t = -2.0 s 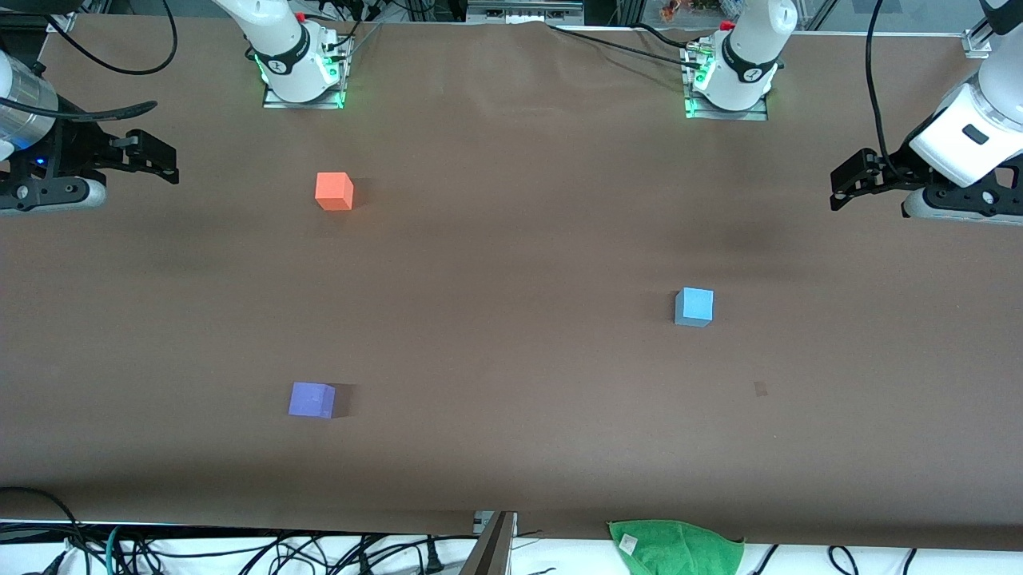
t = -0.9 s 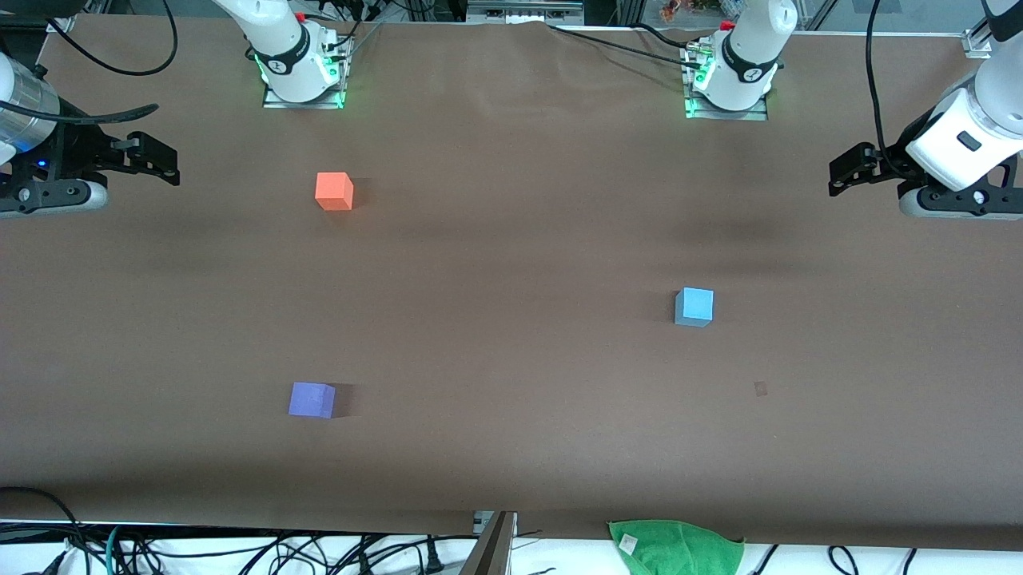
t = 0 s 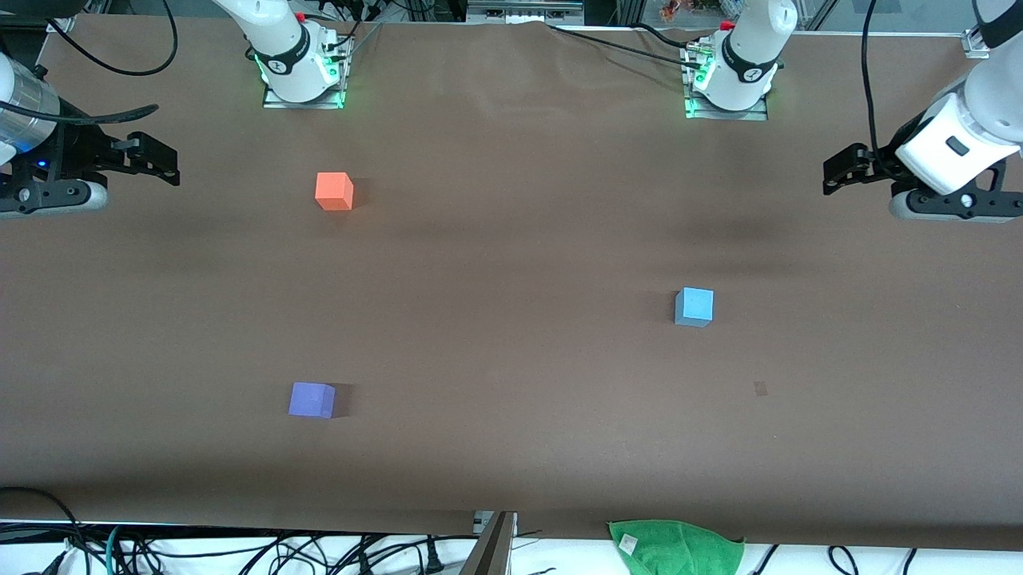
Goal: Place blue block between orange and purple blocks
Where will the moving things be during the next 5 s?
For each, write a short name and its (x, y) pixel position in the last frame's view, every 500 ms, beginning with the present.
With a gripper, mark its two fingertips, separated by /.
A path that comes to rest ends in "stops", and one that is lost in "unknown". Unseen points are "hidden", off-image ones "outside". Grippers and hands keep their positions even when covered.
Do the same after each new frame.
light blue block: (694, 307) (694, 307) (694, 307) (694, 307) (694, 307) hidden (502, 257) hidden hidden hidden (491, 260)
robot's left gripper: (827, 188)/(889, 191) (748, 243)/(801, 250) (688, 300)/(731, 307) (670, 301)/(711, 309) (680, 306)/(705, 312) (618, 274)/(646, 280) (510, 253)/(537, 256) (477, 253)/(503, 257) (488, 260)/(533, 261) (618, 251)/(674, 239) (738, 251)/(803, 249)
robot's right gripper: (109, 185)/(175, 179) (108, 186)/(175, 181) (108, 186)/(174, 181) (108, 186)/(175, 181) (109, 187)/(175, 182) (109, 188)/(175, 183) (108, 189)/(174, 184) (108, 190)/(174, 185) (117, 190)/(181, 184) (147, 215)/(206, 208) (277, 250)/(332, 245)

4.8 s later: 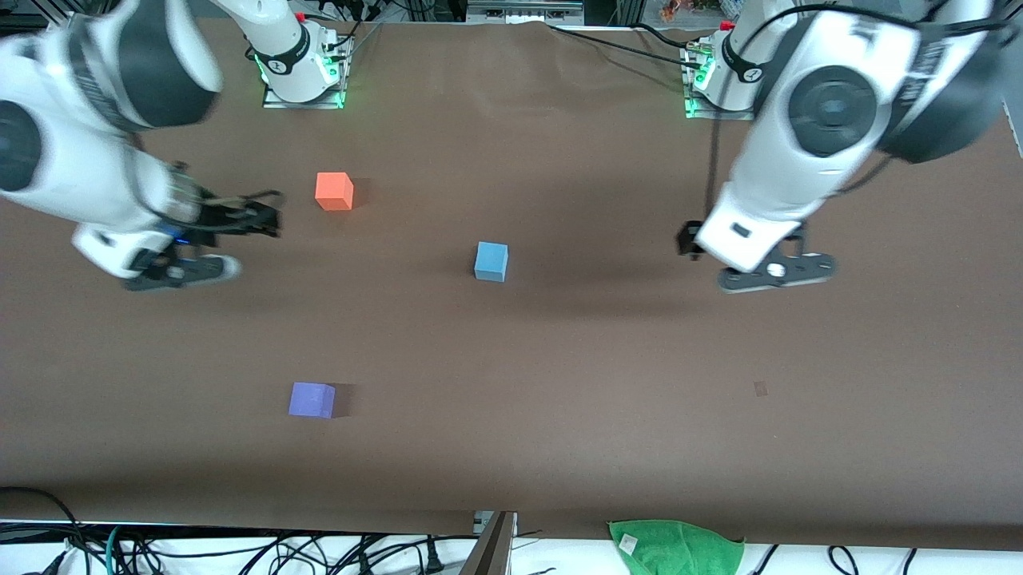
light blue block: (491, 260) (491, 260) (491, 260) (491, 260) (491, 260) (491, 260) (491, 260) (484, 264) (435, 278) (351, 294) (318, 295)
robot's left gripper: (696, 252)/(757, 244) (798, 231)/(865, 237) (831, 202)/(899, 208) (836, 197)/(903, 202) (835, 207)/(900, 213) (830, 198)/(893, 206) (824, 186)/(886, 194) (828, 187)/(890, 194) (829, 187)/(891, 194) (842, 187)/(905, 193) (865, 190)/(928, 193)
robot's right gripper: (217, 240)/(273, 232) (376, 257)/(426, 258) (443, 256)/(488, 261) (469, 261)/(510, 268) (465, 260)/(506, 267) (472, 253)/(511, 260) (472, 258)/(511, 264) (480, 262)/(503, 266) (425, 273)/(452, 277) (329, 290)/(357, 292) (298, 294)/(325, 295)

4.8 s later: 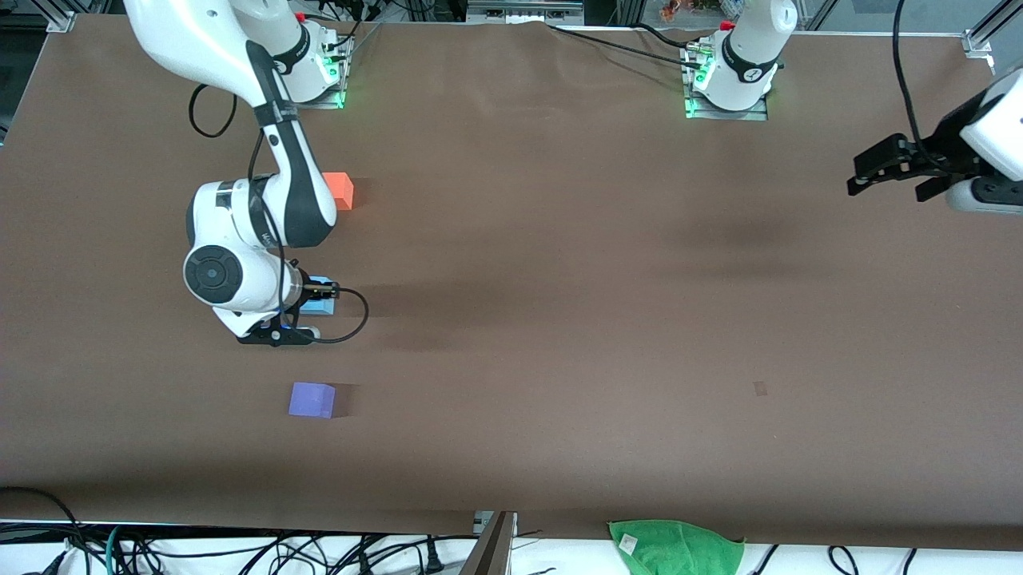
robot's left gripper: (851, 188)/(914, 193) (865, 188)/(927, 190) (853, 164)/(916, 169) (836, 171)/(898, 177) stops
robot's right gripper: (300, 292)/(327, 293) (303, 293)/(328, 294) (306, 291)/(330, 292) (297, 288)/(340, 289) (231, 284)/(281, 278) (175, 264)/(231, 256) (141, 234)/(201, 224) (125, 203)/(186, 188) (89, 180)/(154, 167) (106, 175)/(171, 166) (105, 173)/(171, 167)

